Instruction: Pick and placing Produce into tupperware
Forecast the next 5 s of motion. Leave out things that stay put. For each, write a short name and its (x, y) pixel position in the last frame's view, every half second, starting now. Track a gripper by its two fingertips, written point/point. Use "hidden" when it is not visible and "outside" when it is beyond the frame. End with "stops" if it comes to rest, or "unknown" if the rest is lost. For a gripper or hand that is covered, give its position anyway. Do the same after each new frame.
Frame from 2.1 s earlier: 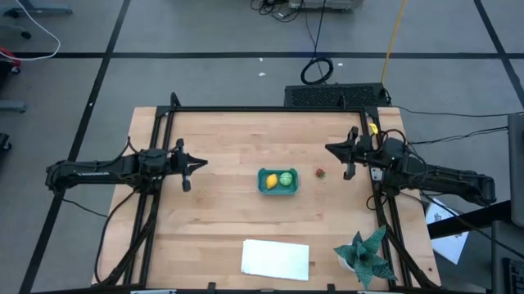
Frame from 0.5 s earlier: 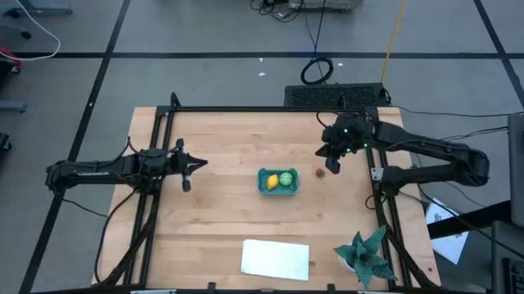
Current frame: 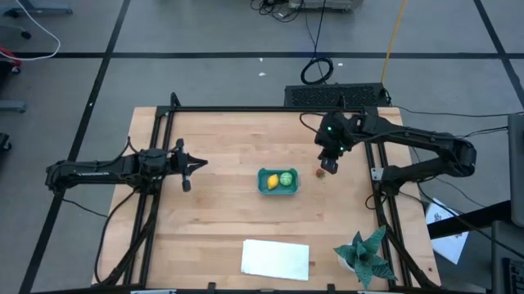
robot's right gripper: (318, 158)/(318, 158) (319, 164)/(319, 164) (320, 166)/(320, 165) (323, 173)/(321, 165) (324, 176)/(320, 161) (324, 178)/(320, 163) (322, 178)/(318, 164) (320, 180)/(317, 166) (320, 181)/(316, 167) stops

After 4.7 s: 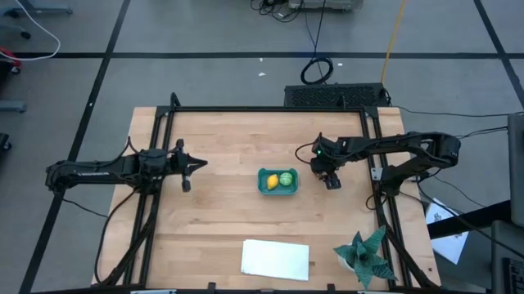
red strawberry: (320, 173) (320, 173) (320, 173) (320, 173) hidden hidden hidden hidden (307, 164) (303, 161) (296, 156)
robot's right gripper: (318, 179)/(316, 170) (317, 178)/(315, 170) (316, 179)/(313, 168) (316, 181)/(311, 170) (316, 180)/(312, 172) (315, 179)/(312, 172) (312, 176)/(310, 169) (308, 169)/(307, 162) (307, 168)/(306, 161) (302, 165)/(301, 158) (295, 160)/(294, 153)

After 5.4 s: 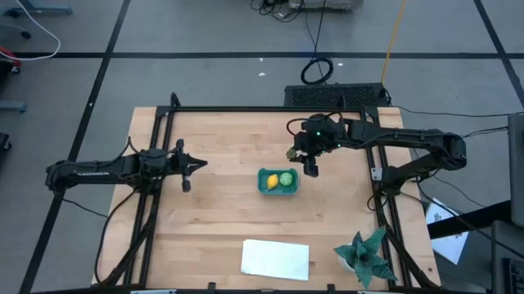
red strawberry: (292, 154) (292, 154) (286, 162) (278, 164) (272, 165) (267, 168) (265, 171) (265, 173) (263, 172) (263, 174) (265, 177)
robot's right gripper: (290, 159)/(290, 152) (290, 159)/(290, 152) (284, 167)/(283, 160) (275, 172)/(275, 165) (269, 170)/(268, 163) (262, 171)/(261, 165) (262, 178)/(262, 172) (266, 181)/(263, 174) (263, 178)/(260, 171) (262, 181)/(260, 174) (266, 182)/(263, 175)

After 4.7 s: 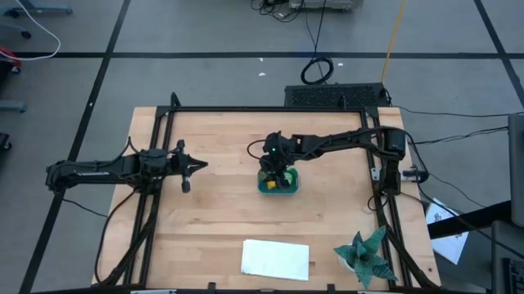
robot's right gripper: (262, 181)/(260, 174) (265, 183)/(262, 176) (265, 184)/(263, 178) (265, 184)/(264, 178) (269, 185)/(268, 179) (269, 183)/(268, 177) (269, 181)/(268, 175) (268, 181)/(268, 175) (269, 185)/(268, 178) stops

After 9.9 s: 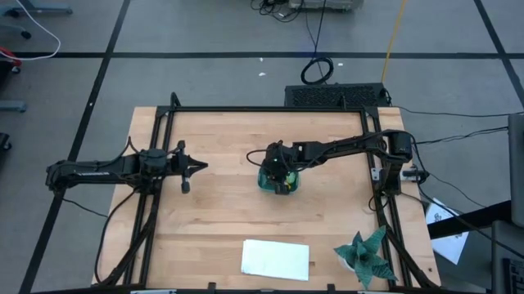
robot's left gripper: (208, 165)/(208, 166) (208, 164)/(208, 166) (208, 164)/(208, 165) (208, 164)/(208, 165) (208, 164)/(209, 166) (208, 165)/(209, 166) (209, 164)/(209, 165) (211, 162)/(212, 163) (210, 153)/(210, 154) (212, 158)/(212, 159) (219, 160)/(219, 161)
robot's right gripper: (266, 178)/(266, 177) (265, 173)/(265, 173) (270, 156)/(270, 156) (274, 152)/(274, 152) (281, 150)/(281, 150) (306, 140)/(306, 140) (317, 147)/(317, 147) (319, 153)/(319, 153) (320, 158)/(320, 158) (317, 163)/(317, 163) (312, 166)/(312, 166)

